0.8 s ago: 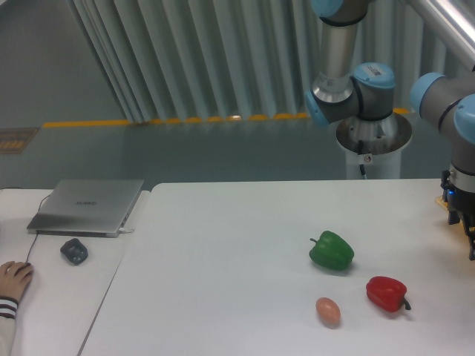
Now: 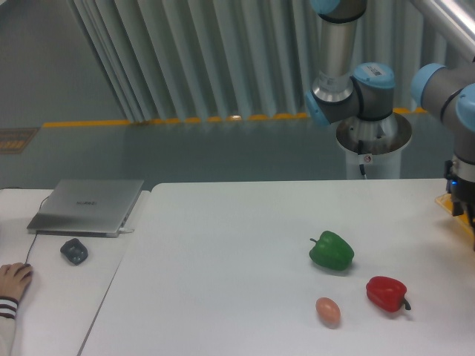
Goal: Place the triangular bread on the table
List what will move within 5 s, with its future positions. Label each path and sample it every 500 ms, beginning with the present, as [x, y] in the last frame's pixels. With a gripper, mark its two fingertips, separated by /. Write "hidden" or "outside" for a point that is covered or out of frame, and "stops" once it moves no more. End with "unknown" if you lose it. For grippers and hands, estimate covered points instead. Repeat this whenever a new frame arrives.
gripper: outside/[456, 213] outside outside outside outside outside outside outside outside outside [438, 258]/[429, 252]

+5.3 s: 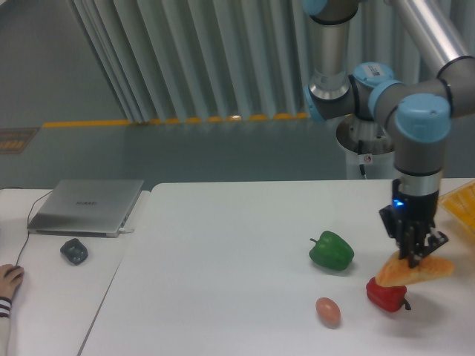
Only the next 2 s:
triangular bread: [413, 270] [384, 268] [351, 263] stops
green bell pepper: [332, 251] [332, 251] [315, 241] stops
red bell pepper: [387, 294] [387, 294] [409, 318] stops
gripper: [415, 263]/[406, 258] [388, 262]/[373, 251] [394, 251]/[364, 230] [462, 247]/[429, 223] outside/[459, 216]

